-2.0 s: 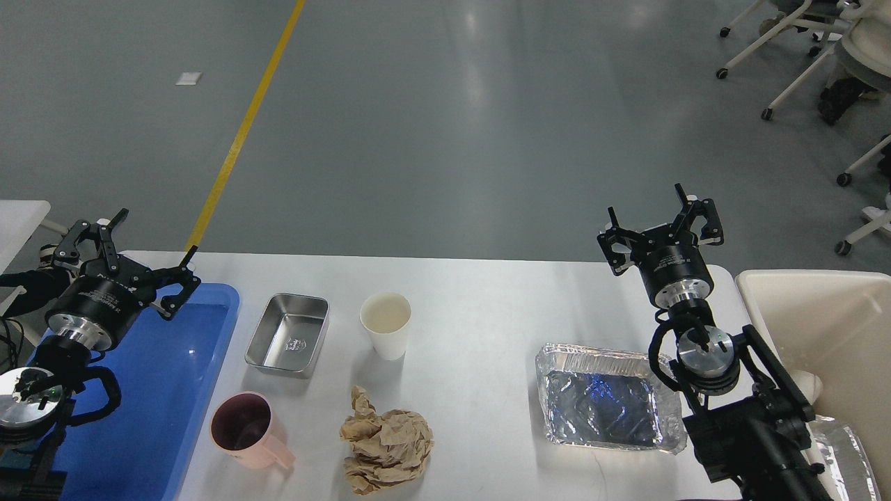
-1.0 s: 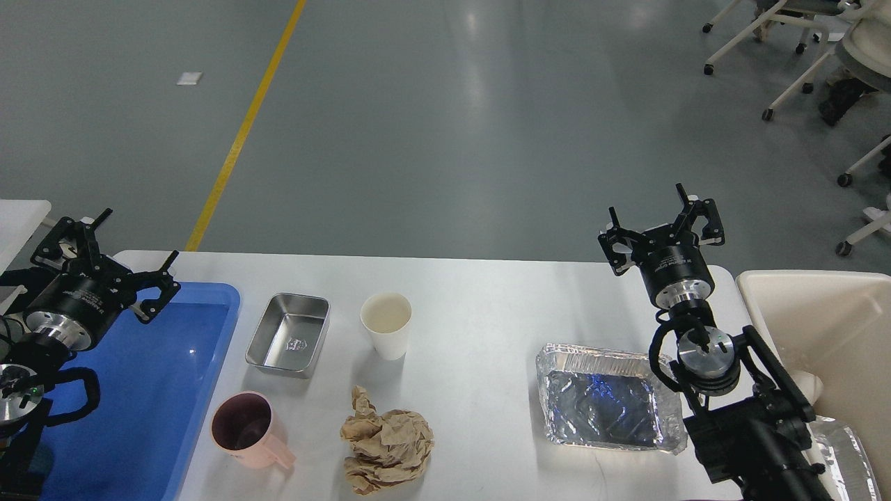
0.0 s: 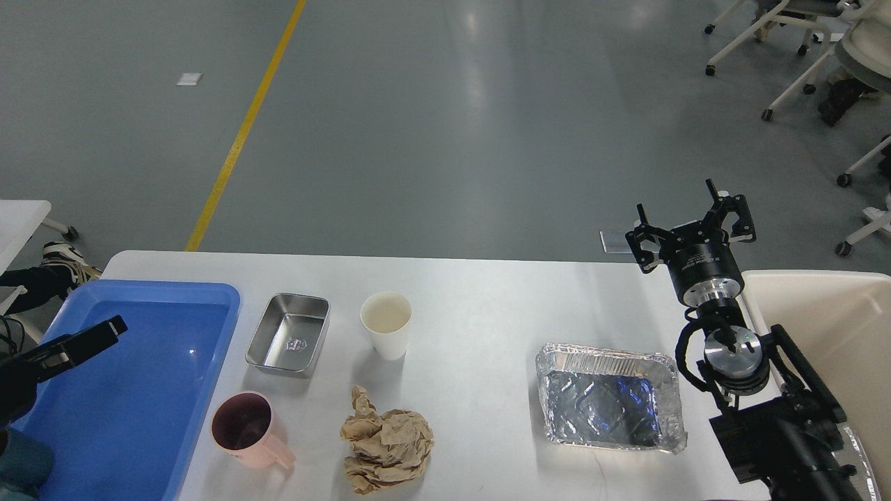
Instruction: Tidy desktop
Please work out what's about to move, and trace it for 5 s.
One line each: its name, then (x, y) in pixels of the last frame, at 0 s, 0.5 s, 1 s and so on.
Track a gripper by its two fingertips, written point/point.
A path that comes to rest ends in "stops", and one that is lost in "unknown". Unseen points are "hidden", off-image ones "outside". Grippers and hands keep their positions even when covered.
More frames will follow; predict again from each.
pink mug: (249, 430) (249, 430) (249, 430) (249, 430) (249, 430) (248, 423) (245, 403) (218, 348) (155, 370) (101, 418) (63, 459)
robot's left gripper: (119, 314)/(63, 338) (133, 351)/(75, 369) (133, 375)/(74, 394) (163, 380)/(110, 397) (227, 399)/(180, 404) (221, 410)/(197, 411) (236, 423)/(236, 423) (199, 345)/(199, 345) (89, 347)/(89, 347) (15, 460)/(15, 460) (43, 457)/(21, 467)
robot's right gripper: (703, 177)/(641, 199) (711, 179)/(649, 202) (718, 178)/(656, 202) (721, 185)/(659, 208) (725, 184)/(662, 208) (727, 187)/(665, 210) (730, 186)/(667, 209) (726, 178)/(663, 201) (726, 168)/(662, 192) stops

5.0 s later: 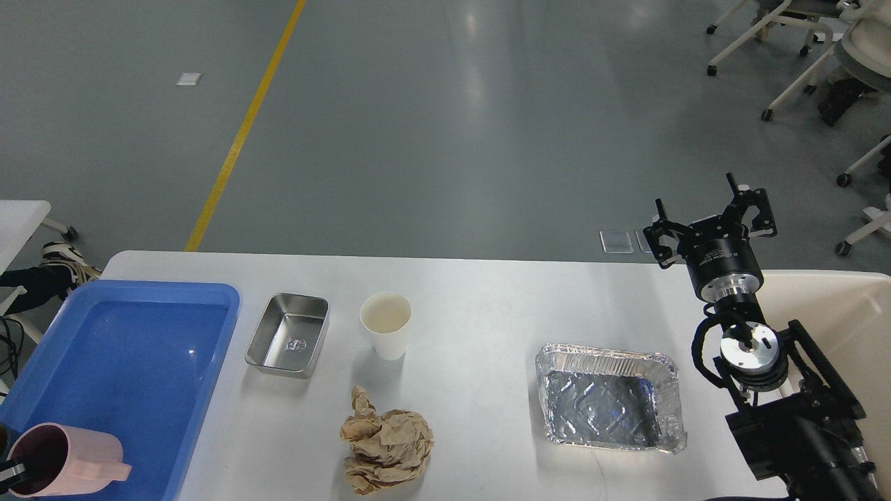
pink mug: (65, 459) (91, 453) stops
small steel tray: (288, 334) (288, 334) (288, 334) (288, 334) (288, 334) (288, 334) (288, 334) (287, 329) (284, 305) (280, 281) (237, 254)
robot's left gripper: (50, 455)/(15, 471) (84, 440)/(25, 469) (99, 359)/(46, 378) (110, 250)/(57, 259) (129, 276)/(78, 287) (222, 279)/(177, 289) (255, 308)/(210, 312) (272, 321)/(243, 321) (260, 328)/(260, 328) (271, 322)/(271, 322) (226, 246)/(226, 246)
robot's right gripper: (725, 170)/(661, 194) (724, 169)/(661, 193) (722, 168)/(658, 192) (727, 170)/(663, 194) (727, 172)/(663, 195) (731, 174)/(667, 197) (733, 178)/(669, 201) (744, 176)/(679, 199) (749, 174)/(683, 198) (747, 173)/(682, 196) (750, 164)/(684, 188)

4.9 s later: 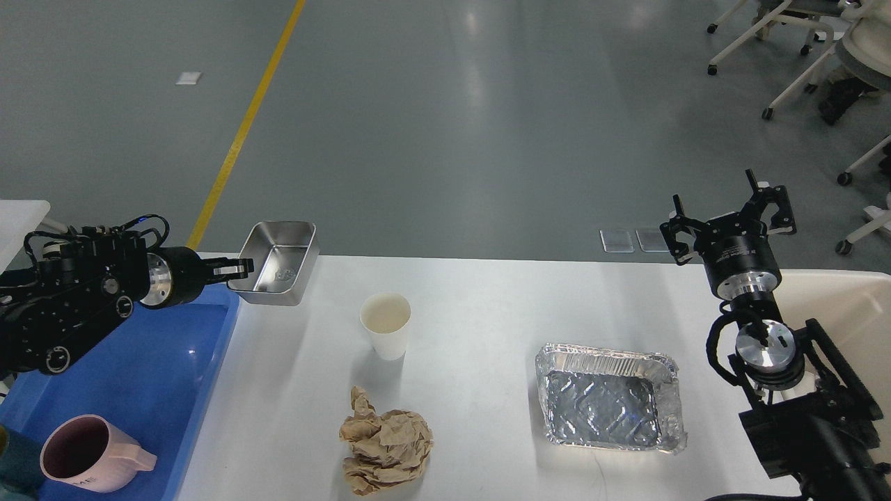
small steel tray: (274, 262) (114, 230) (112, 307) (136, 341) (150, 359) stops
robot's left gripper: (245, 257)/(245, 257) (94, 229)/(94, 229) (78, 311)/(76, 311) (123, 345)/(88, 354) (135, 340)/(86, 355) (125, 297)/(77, 315) (63, 135)/(89, 190) (55, 202)/(129, 225) (58, 219)/(133, 240) (69, 228)/(141, 251) (84, 232)/(152, 258)
robot's right gripper: (746, 166)/(680, 189) (751, 164)/(685, 188) (751, 168)/(686, 192) (751, 170)/(685, 194) (750, 171)/(684, 194) (745, 170)/(680, 194) (747, 167)/(682, 192) (727, 132)/(681, 179) (648, 200)/(669, 240) (739, 282)/(793, 287) (826, 316)/outside

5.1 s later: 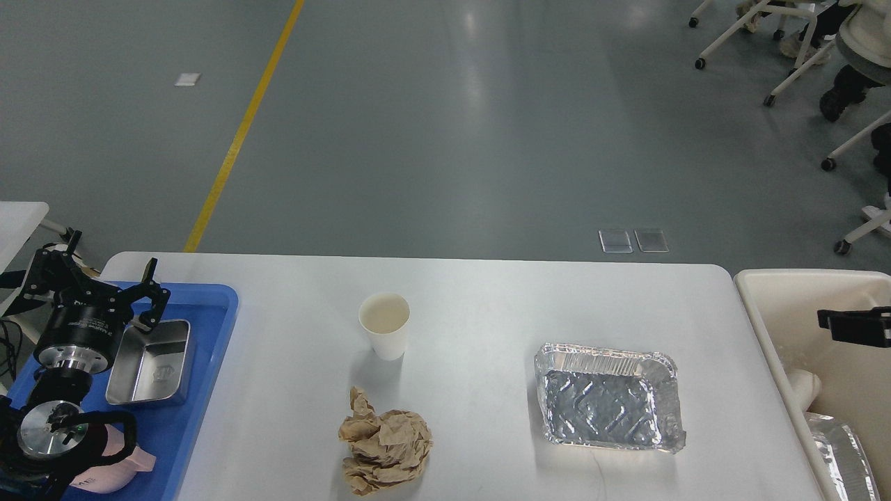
aluminium foil tray: (610, 398) (610, 398) (610, 398) (610, 398) (610, 398) (610, 398) (609, 394) (640, 353) (702, 283) (605, 266) (548, 273)
robot's left gripper: (85, 233)/(153, 258) (138, 250)/(194, 282) (140, 249)/(197, 280) (139, 251)/(195, 282) (140, 253)/(196, 284) (138, 254)/(194, 285) (137, 258)/(193, 289) (136, 257)/(192, 288) (139, 257)/(195, 288) (138, 265)/(190, 299) (137, 262)/(189, 297)
robot's right gripper: (816, 314)/(883, 302) (716, 359)/(772, 355) (675, 377)/(728, 379) (647, 396)/(698, 399) (645, 398)/(682, 400) (659, 405)/(659, 405) (647, 406)/(647, 406) (683, 367)/(683, 367) (772, 296)/(772, 296) (649, 275)/(649, 275) (599, 279)/(599, 279)

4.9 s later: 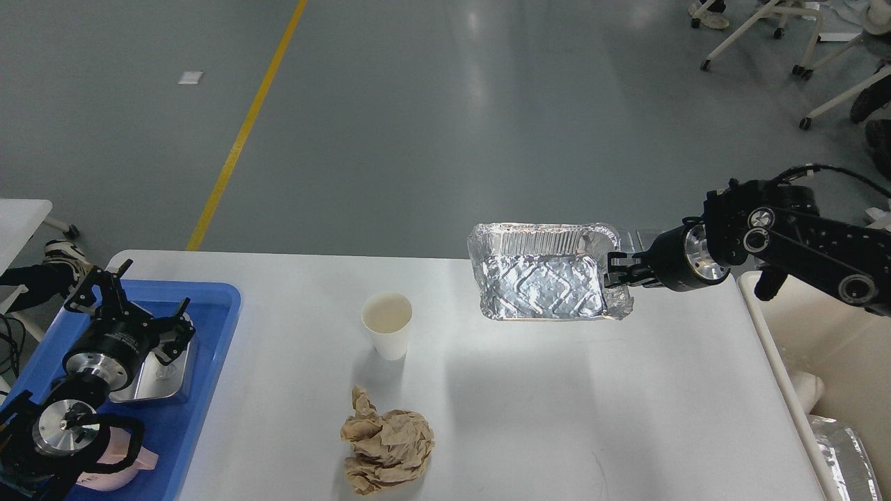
robot's left gripper: (135, 264)/(186, 299) (174, 242)/(221, 281) (167, 236)/(215, 275) (124, 192)/(192, 222) outside/(49, 251) outside (129, 303)/(87, 329) (146, 358)/(99, 383) (247, 302)/(207, 317) (340, 301)/(304, 313) (368, 298)/(344, 306)

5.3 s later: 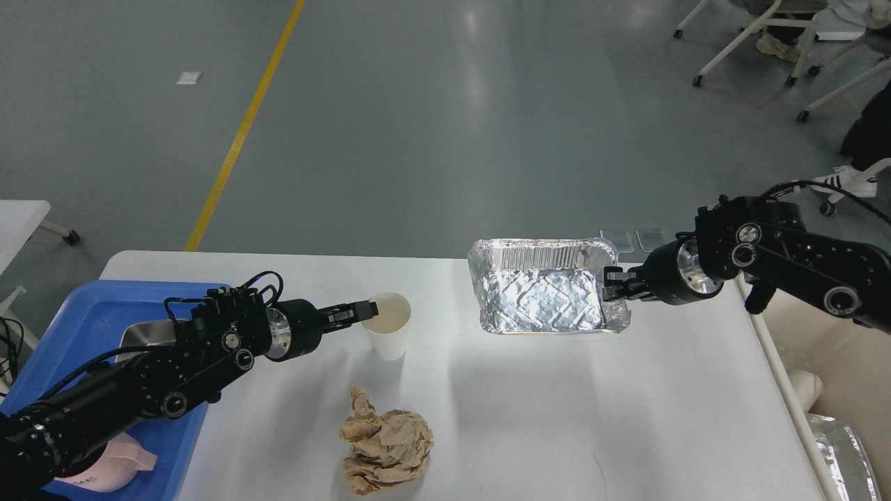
aluminium foil tray: (548, 287) (546, 287) (540, 286) (529, 283) (522, 284) (516, 286) stops
white paper cup: (387, 324) (402, 328) (338, 273) (259, 168) (340, 125) (468, 199) (530, 257) (527, 267) (531, 272) (537, 275) (542, 276)
robot's left gripper: (370, 306)/(359, 309) (384, 319)/(384, 319) (321, 291)/(321, 291) (239, 155)/(238, 155) (329, 110)/(328, 110) (467, 189)/(465, 188) (521, 236)/(519, 235) (516, 246)/(512, 244) (549, 242)/(502, 225) (571, 189)/(519, 181) (406, 126)/(358, 125)
robot's right gripper: (601, 293)/(601, 293) (599, 295)/(599, 295) (596, 291)/(596, 291) (582, 289)/(582, 289) (576, 291)/(576, 291) (570, 294)/(570, 294) (567, 291)/(567, 291) (564, 287)/(564, 287) (563, 289)/(563, 289) (561, 289)/(561, 289) (569, 291)/(569, 291)

